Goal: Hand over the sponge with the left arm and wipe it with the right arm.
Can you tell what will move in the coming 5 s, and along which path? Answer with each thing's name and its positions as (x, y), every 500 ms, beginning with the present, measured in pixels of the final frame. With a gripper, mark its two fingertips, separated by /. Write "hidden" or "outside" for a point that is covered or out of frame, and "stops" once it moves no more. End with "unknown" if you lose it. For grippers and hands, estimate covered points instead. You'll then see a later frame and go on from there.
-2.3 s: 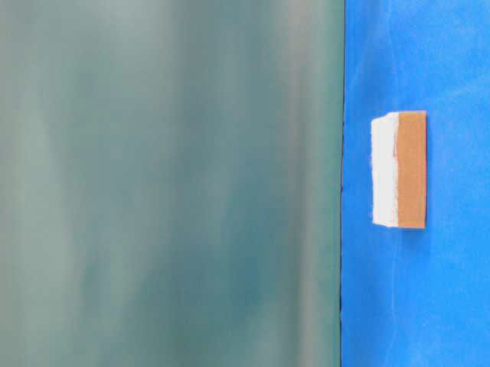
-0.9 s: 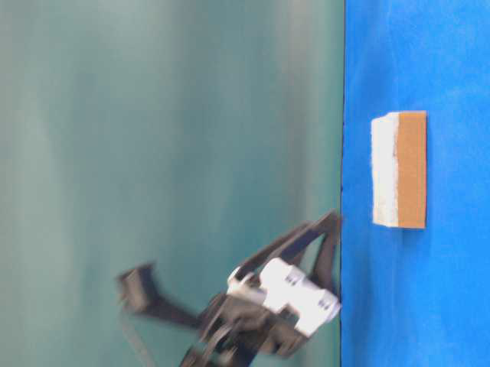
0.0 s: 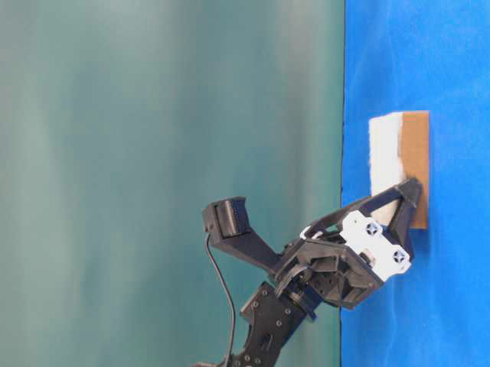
orange and white sponge: (400, 170) (368, 172) (311, 174) (301, 171) (304, 174) (305, 174) (309, 177) (308, 173) (299, 163) (293, 156) (357, 158)
left gripper: (420, 182)/(389, 193) (381, 187)/(369, 190) (320, 191)/(311, 194) (311, 192)/(304, 195) (314, 194)/(307, 197) (315, 194)/(308, 197) (316, 196)/(309, 198) (302, 215)/(294, 214) (277, 247)/(268, 240) (249, 279)/(239, 267) (222, 300)/(214, 285)
right gripper: outside outside outside outside (228, 126)/(217, 134) (253, 141)/(241, 146) (302, 157)/(286, 154) (318, 153)/(301, 147) (306, 142)/(294, 138) (297, 133)/(288, 130) (360, 135)/(350, 133)

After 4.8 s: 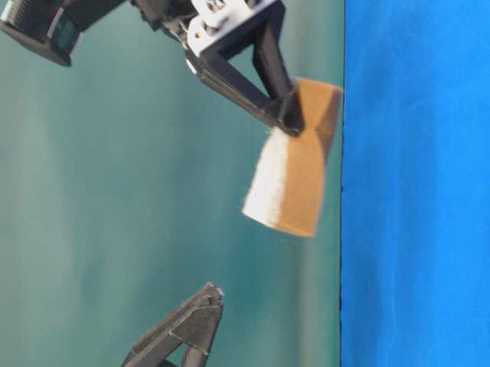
orange and white sponge: (294, 157) (463, 161) (470, 168) (418, 164) (436, 166) (470, 173) (435, 171) (403, 159) (487, 168) (480, 174) (450, 167)
left gripper: (221, 300)/(214, 284) (223, 301)/(214, 285) (224, 302)/(214, 285) (224, 302)/(214, 285) (225, 303)/(214, 285) (225, 304)/(214, 285) (225, 306)/(214, 286) (226, 308)/(215, 286) (227, 308)/(216, 286) (231, 309)/(220, 286) (231, 310)/(220, 287)
right gripper: (299, 134)/(290, 131) (461, 138)/(450, 136) (470, 148)/(459, 145) (419, 148)/(409, 145) (439, 146)/(430, 144) (472, 150)/(462, 148) (434, 153)/(423, 150) (405, 144)/(396, 141) (488, 139)/(480, 137) (482, 143)/(474, 141) (452, 149)/(441, 146)

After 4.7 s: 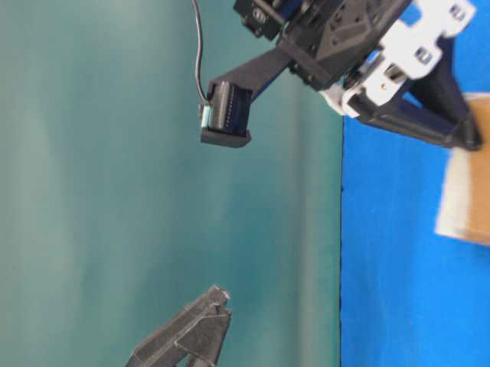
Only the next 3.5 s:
orange and white sponge: (475, 169) (437, 166) (437, 167) (441, 166) (446, 164) stops
right gripper: (478, 148)/(465, 145) (438, 149)/(427, 146) (439, 151)/(428, 147) (393, 140)/(377, 139) (346, 128)/(324, 131) (315, 121)/(291, 125) outside outside

